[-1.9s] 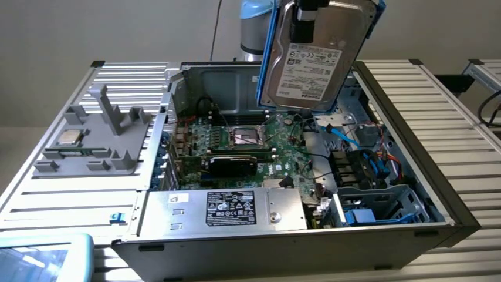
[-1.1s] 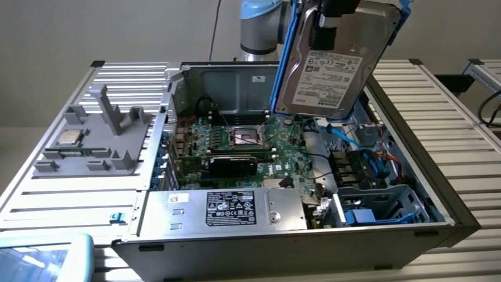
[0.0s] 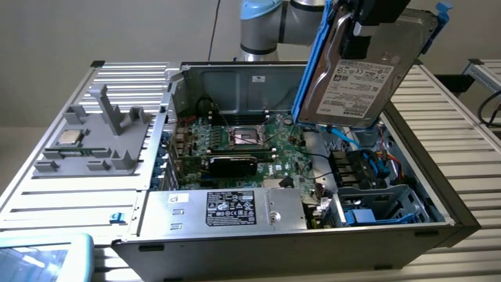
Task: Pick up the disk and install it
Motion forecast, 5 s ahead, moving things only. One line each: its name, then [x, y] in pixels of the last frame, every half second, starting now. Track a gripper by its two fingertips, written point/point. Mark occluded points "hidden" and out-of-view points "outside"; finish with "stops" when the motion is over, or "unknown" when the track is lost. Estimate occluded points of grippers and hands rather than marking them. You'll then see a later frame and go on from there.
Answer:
hard disk in blue caddy: [366, 66] [379, 70] [393, 74] [409, 78] [424, 81] [437, 85] [448, 88] [455, 89] [462, 91] stops
gripper: [344, 44]/[352, 57] [356, 50]/[365, 64] [370, 53]/[381, 67] [387, 57]/[399, 72] [405, 62]/[418, 77] [420, 65]/[435, 80] [433, 67]/[450, 83] [444, 67]/[461, 83] [448, 71]/[465, 87] stops

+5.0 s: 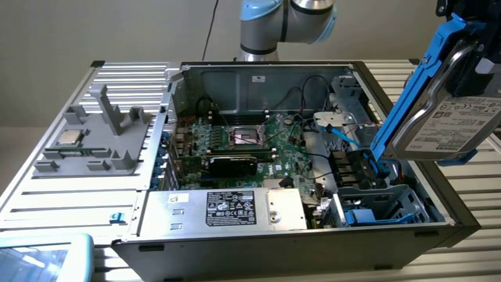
hard disk in blue caddy: [463, 92] [463, 92] [463, 93] [460, 94] [458, 95] [452, 98] [447, 105] [441, 113] [436, 120] [431, 128] [426, 135]
gripper: [445, 72]/[463, 89] [445, 72]/[463, 89] [445, 72]/[463, 89] [445, 73]/[463, 90] [438, 75]/[456, 92] [434, 78]/[451, 95] [429, 85]/[445, 103] [424, 93]/[440, 111] [419, 102]/[434, 120] [415, 110]/[429, 128] [411, 117]/[425, 136]

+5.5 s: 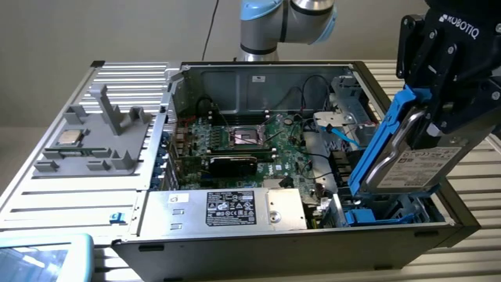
hard disk in blue caddy: [421, 143] [418, 146] [415, 149] [412, 152] [408, 155] [406, 157] [405, 159] [403, 161] [402, 163] stops
gripper: [408, 124]/[421, 143] [404, 131]/[417, 149] [401, 136]/[413, 155] [397, 139]/[410, 157] [396, 138]/[408, 156] [393, 140]/[405, 158] [392, 142]/[404, 160] [390, 144]/[402, 162] [389, 146]/[401, 164] [388, 148]/[399, 166] [387, 150]/[398, 167]

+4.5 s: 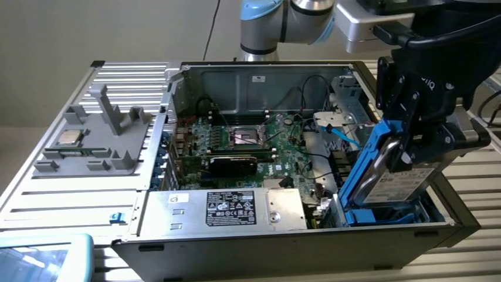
hard disk in blue caddy: [401, 164] [400, 166] [398, 168] [397, 169] [396, 171] [377, 200] [366, 218] stops
gripper: [388, 148]/[399, 166] [387, 150]/[398, 167] [386, 151]/[397, 169] [385, 153]/[396, 171] [384, 154]/[395, 172] [383, 152]/[397, 175] [385, 149]/[401, 176] [393, 149]/[410, 175] [399, 147]/[417, 173] stops

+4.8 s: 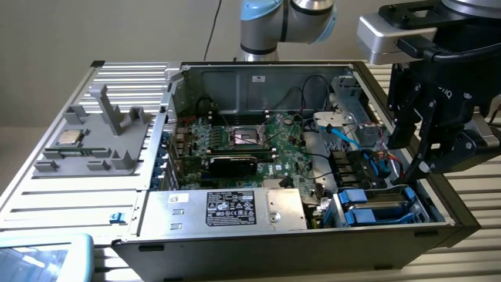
gripper: [398, 147]/[416, 173] [398, 147]/[416, 173] [399, 146]/[418, 174] [410, 144]/[433, 175] [417, 144]/[440, 175] [415, 143]/[435, 173] [412, 143]/[432, 172] [408, 141]/[427, 170] [402, 140]/[420, 168] [397, 141]/[414, 168] [397, 143]/[411, 170]

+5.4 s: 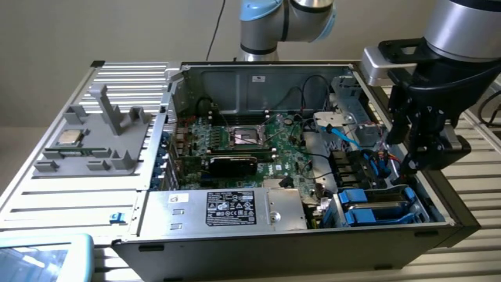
gripper: [395, 142]/[408, 169] [392, 141]/[404, 167] [387, 142]/[398, 168] [386, 146]/[395, 172] [386, 147]/[394, 172] [384, 147]/[390, 173] [384, 147]/[391, 173] [385, 147]/[389, 173] [384, 148]/[388, 174] [384, 149]/[386, 174] [384, 154]/[385, 171]

